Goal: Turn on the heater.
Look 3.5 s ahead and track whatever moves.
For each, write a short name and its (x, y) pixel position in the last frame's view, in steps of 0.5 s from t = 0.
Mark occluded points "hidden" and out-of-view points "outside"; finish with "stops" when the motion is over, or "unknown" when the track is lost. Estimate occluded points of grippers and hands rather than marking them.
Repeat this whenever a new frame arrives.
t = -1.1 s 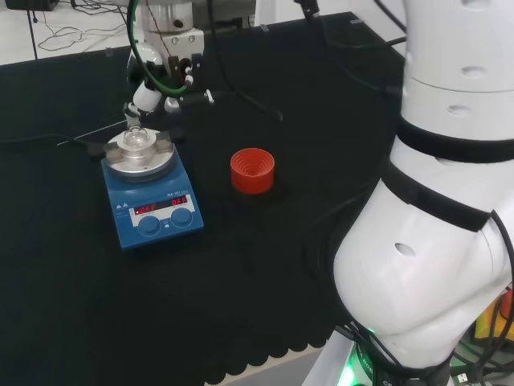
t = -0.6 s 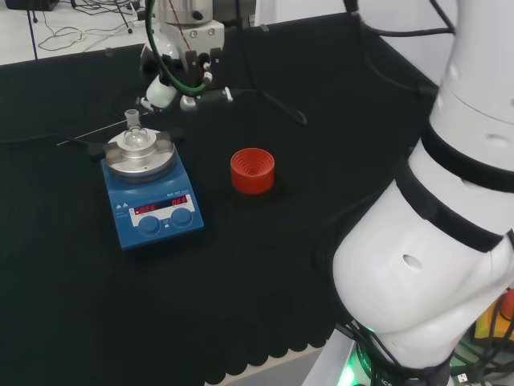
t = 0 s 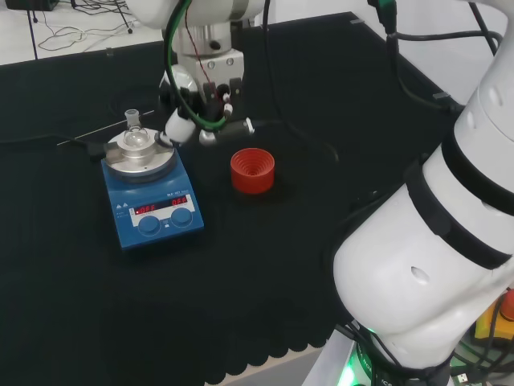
robot's hand: (166, 126) (181, 162) (182, 189) (178, 210) (177, 218) (180, 220) stops

